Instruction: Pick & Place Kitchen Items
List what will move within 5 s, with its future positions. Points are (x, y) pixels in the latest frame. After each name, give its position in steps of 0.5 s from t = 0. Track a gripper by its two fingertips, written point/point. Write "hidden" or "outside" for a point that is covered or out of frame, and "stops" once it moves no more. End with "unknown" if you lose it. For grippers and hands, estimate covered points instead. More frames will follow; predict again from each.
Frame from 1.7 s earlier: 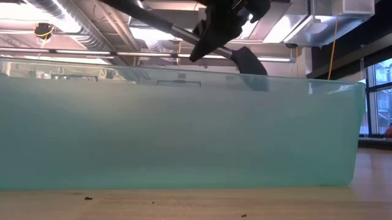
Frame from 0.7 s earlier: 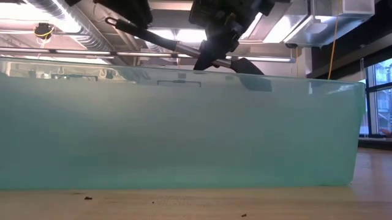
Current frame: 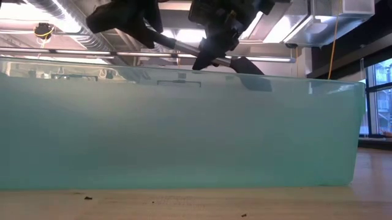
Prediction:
black spatula with steel shaft: (190, 50) (187, 43) (184, 37) (178, 31) (170, 26) (147, 9) hidden (70, 3) (42, 6) (20, 31) (9, 58)
left gripper: (152, 48)/(162, 32) (152, 35)/(161, 23) (153, 22)/(160, 14) (153, 14)/(159, 9) outside outside outside outside outside outside (0, 40)/(1, 36)
right gripper: (195, 70)/(202, 45) (196, 68)/(197, 50) (197, 66)/(192, 56) (198, 65)/(189, 59) outside outside outside outside (232, 16)/(224, 10) (227, 26)/(222, 13) (222, 35)/(221, 15)

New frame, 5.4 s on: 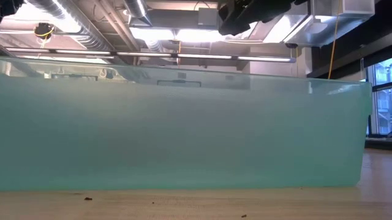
black spatula with steel shaft: (20, 65) (9, 75) hidden hidden hidden hidden hidden hidden hidden hidden hidden
left gripper: (0, 40)/(0, 37) outside outside outside (60, 48)/(70, 46) (76, 66)/(85, 66) (68, 88)/(77, 88) (57, 92)/(67, 92) (64, 88)/(72, 87) (109, 88)/(117, 86) (134, 100)/(145, 98)
right gripper: (221, 34)/(221, 13) (228, 35)/(222, 15) (238, 34)/(229, 15) (248, 33)/(236, 15) (258, 32)/(244, 15) (289, 29)/(276, 14) (292, 28)/(285, 11) (291, 31)/(286, 12) (289, 34)/(286, 13) (286, 35)/(285, 13) (287, 37)/(285, 14)

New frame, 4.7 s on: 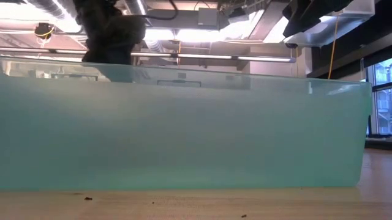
translucent teal plastic bin: (181, 126) (181, 126) (181, 126) (181, 126) (181, 126) (181, 126) (202, 126) stops
left gripper: (120, 92)/(129, 91) (143, 105)/(156, 103) (150, 115)/(164, 112) (154, 119)/(168, 116) (156, 126)/(170, 123) (157, 126)/(171, 123) (168, 112)/(182, 109) (168, 99)/(182, 97) (129, 91)/(143, 89) (90, 84)/(103, 82) (51, 76)/(64, 75)
right gripper: (285, 35)/(284, 13) (288, 38)/(285, 14) (291, 42)/(287, 15) (291, 42)/(287, 15) (291, 42)/(287, 15) (291, 42)/(287, 15) (292, 43)/(287, 15) (294, 46)/(289, 18) (295, 45)/(290, 18) (297, 44)/(290, 17) (298, 43)/(290, 16)

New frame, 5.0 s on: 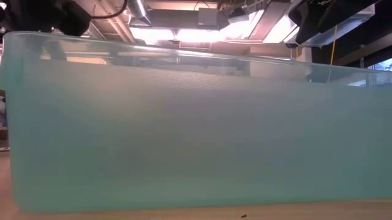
left gripper: (51, 76)/(64, 75) (66, 101)/(80, 98) (52, 98)/(66, 95) (18, 79)/(32, 78) (32, 76)/(45, 75) (43, 89)/(55, 87) (49, 68)/(61, 68) (91, 29)/(141, 37) (130, 60)/(172, 53) (149, 59)/(189, 47) (150, 69)/(186, 57)
right gripper: (298, 43)/(290, 16) (296, 42)/(289, 15) (296, 41)/(289, 14) (295, 39)/(288, 13) (292, 39)/(287, 13) (292, 40)/(287, 14) (295, 42)/(287, 15) (294, 46)/(287, 16) (270, 50)/(266, 29) (247, 64)/(255, 49) (236, 72)/(245, 53)

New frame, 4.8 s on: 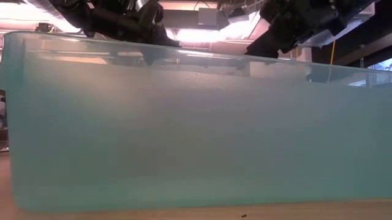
left gripper: (149, 65)/(187, 53) (152, 75)/(185, 63) (156, 85)/(182, 74) (165, 100)/(186, 89) (167, 103)/(187, 92) (163, 101)/(178, 93) (150, 98)/(164, 92) (160, 95)/(173, 90) (166, 93)/(179, 87) (166, 93)/(179, 88) (160, 99)/(173, 94)
right gripper: (238, 69)/(247, 48) (233, 77)/(240, 61) (229, 86)/(234, 74) (226, 85)/(230, 76) (224, 85)/(228, 75) (216, 79)/(221, 72) (215, 79)/(220, 72) (223, 86)/(228, 78) (230, 98)/(235, 92) (232, 110)/(238, 107) (229, 113)/(237, 111)

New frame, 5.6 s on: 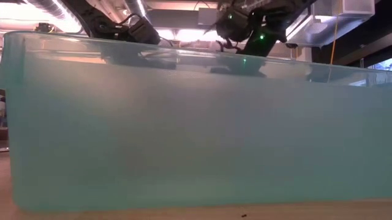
left gripper: (153, 106)/(167, 101) (145, 107)/(158, 102) (136, 103)/(149, 99) (133, 102)/(146, 98) (134, 113)/(147, 109) (134, 124)/(147, 120) (135, 134)/(148, 131) (141, 141)/(155, 138) (146, 140)/(160, 137) (149, 134)/(163, 131) (150, 128)/(164, 125)
right gripper: (225, 116)/(235, 116) (236, 128)/(245, 128) (245, 139)/(254, 139) (233, 141)/(242, 141) (231, 121)/(239, 121) (229, 102)/(237, 102) (227, 82)/(235, 82) (240, 83)/(248, 82) (250, 84)/(258, 82) (253, 85)/(263, 83) (261, 85)/(276, 85)

